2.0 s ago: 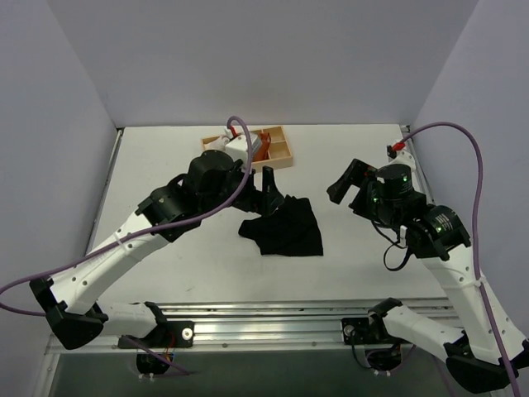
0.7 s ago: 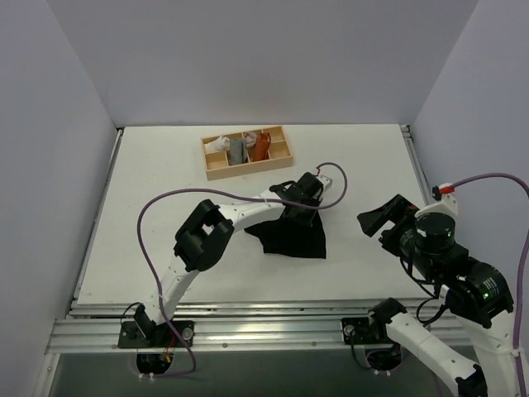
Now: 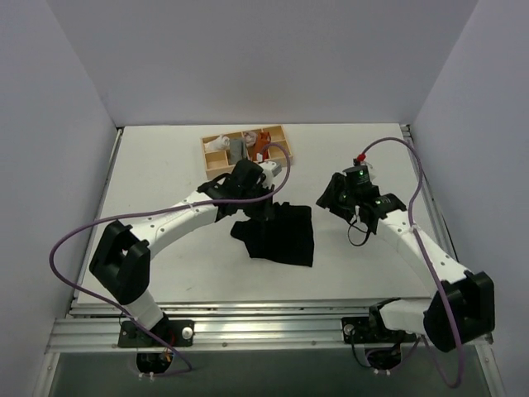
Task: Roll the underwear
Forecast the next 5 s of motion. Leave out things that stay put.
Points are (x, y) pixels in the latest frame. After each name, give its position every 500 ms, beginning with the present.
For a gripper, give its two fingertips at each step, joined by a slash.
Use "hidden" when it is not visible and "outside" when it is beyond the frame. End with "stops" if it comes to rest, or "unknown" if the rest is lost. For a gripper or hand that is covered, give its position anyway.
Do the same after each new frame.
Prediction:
black underwear: (279, 234) (278, 234) (277, 230) (275, 220) (272, 239) (267, 256) (250, 236) (247, 234) (252, 230) (253, 224) (252, 224)
robot's left gripper: (274, 217)/(274, 217) (267, 217)/(267, 217) (255, 215)/(255, 215) (241, 201)/(241, 201) (233, 248)/(233, 249) (222, 237)/(222, 237) (198, 223)/(203, 221) (187, 222)/(201, 215) (193, 225)/(202, 219) (197, 230)/(206, 223) (202, 226)/(202, 226)
robot's right gripper: (319, 206)/(329, 211) (304, 212)/(312, 215) (306, 204)/(306, 204) (314, 188)/(314, 188) (337, 218)/(337, 218) (310, 214)/(310, 214) (277, 184)/(286, 184) (286, 225)/(291, 225) (285, 218)/(288, 217) (279, 204)/(284, 203) (215, 262)/(225, 257)

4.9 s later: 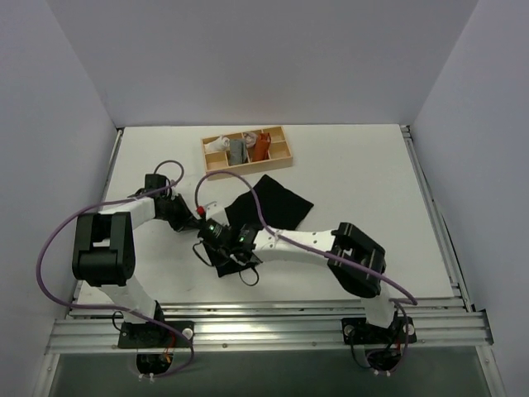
black underwear: (253, 224) (247, 224) (233, 236) (229, 233) (230, 222) (239, 209) (240, 210) (238, 217) (234, 240) stops
robot's left gripper: (202, 225)/(202, 225) (199, 229)/(199, 229) (181, 238)/(181, 238) (180, 231)/(180, 231) (198, 195)/(198, 195) (225, 176)/(230, 164) (215, 183)/(225, 171) (186, 194)/(200, 184) (210, 203)/(224, 198) (241, 217)/(255, 215) (250, 222)/(261, 221)
robot's right gripper: (217, 254)/(226, 250) (218, 267)/(224, 264) (219, 282)/(219, 282) (219, 269)/(219, 269) (235, 221)/(235, 221) (259, 203)/(261, 203) (271, 200)/(280, 199) (263, 230)/(265, 230) (260, 247)/(267, 248) (278, 229)/(283, 232) (279, 227)/(282, 229)

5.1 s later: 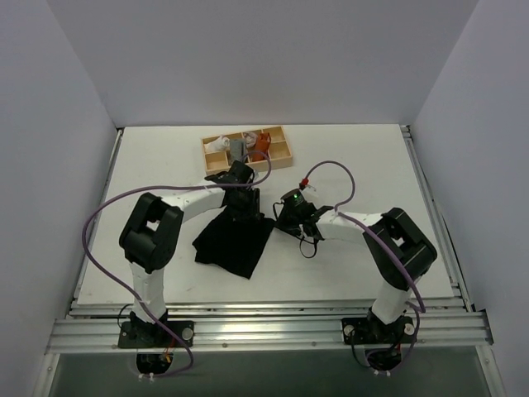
robot's left gripper: (251, 223)/(261, 222) (255, 220)/(255, 220) (254, 214)/(254, 214) (259, 222)/(259, 222) (269, 230)/(269, 230) (268, 238)/(268, 238) (268, 234)/(268, 234) (268, 227)/(268, 227) (271, 224)/(271, 224) (273, 232)/(273, 232) (273, 233)/(273, 233)

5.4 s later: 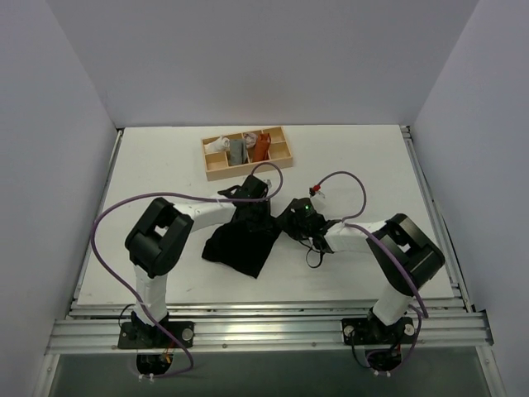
black underwear: (243, 241) (241, 241) (241, 241) (241, 241) (241, 241) (241, 241) (241, 241) (242, 243) (241, 242) (258, 244) (270, 246)
robot's left gripper: (274, 232)/(274, 232) (272, 233)/(275, 232) (256, 228)/(267, 227) (250, 253)/(260, 253) (254, 261)/(256, 261) (254, 271)/(254, 271) (254, 269)/(265, 271) (224, 203)/(235, 201) (218, 215)/(229, 214) (214, 251)/(225, 247) (224, 245)/(234, 241)
robot's right gripper: (278, 223)/(284, 227) (280, 226)/(280, 226) (279, 226)/(279, 226) (279, 226)/(279, 226) (279, 226)/(279, 226) (279, 226)/(279, 226) (278, 225)/(280, 226) (279, 217)/(281, 218) (268, 233)/(269, 233) (285, 234)/(286, 235) (296, 229)/(298, 231)

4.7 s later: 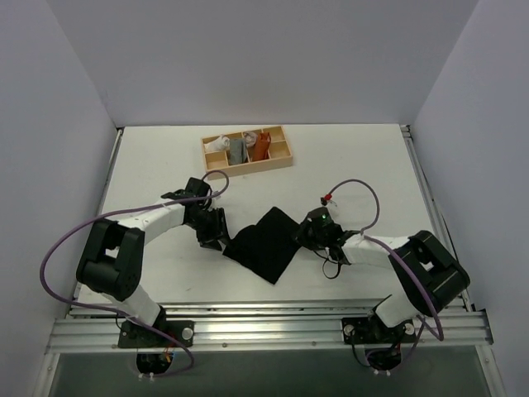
robot's left gripper: (221, 249)/(232, 245) (225, 244)/(237, 239) (234, 250)/(235, 250) (228, 255)/(239, 250) (237, 236)/(247, 233) (231, 264)/(240, 261) (227, 251)/(238, 248) (243, 238)/(254, 235) (245, 246)/(255, 243) (238, 248)/(250, 242) (270, 218)/(277, 215)
robot's right gripper: (294, 239)/(295, 240) (290, 215)/(292, 216) (281, 218)/(283, 219) (283, 216)/(285, 216) (290, 220)/(292, 221) (301, 239)/(303, 240) (296, 236)/(299, 236) (301, 233)/(310, 237) (305, 235)/(309, 237) stops

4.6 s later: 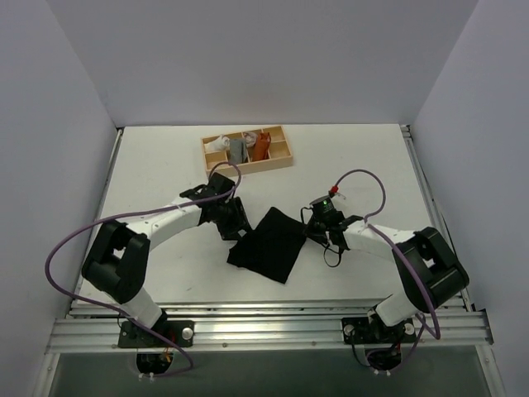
black underwear: (269, 246) (270, 246) (270, 246) (268, 247) (272, 250) (279, 247) (282, 245) (282, 247) (281, 249) (279, 251) (279, 252)
robot's left gripper: (242, 239)/(254, 233) (269, 223)/(276, 220) (264, 230)/(272, 228) (274, 211)/(282, 208) (279, 223)/(286, 219) (263, 222)/(272, 219) (276, 207)/(278, 206) (283, 221)/(283, 221) (284, 221)/(284, 221) (268, 216)/(268, 216) (282, 223)/(282, 223)
robot's right gripper: (307, 235)/(308, 236) (308, 234)/(312, 236) (303, 235)/(310, 239) (301, 235)/(303, 236) (307, 239)/(307, 239) (309, 229)/(310, 229) (306, 228)/(307, 228) (307, 229)/(307, 229) (299, 222)/(299, 222) (301, 231)/(302, 231) (301, 230)/(301, 230)

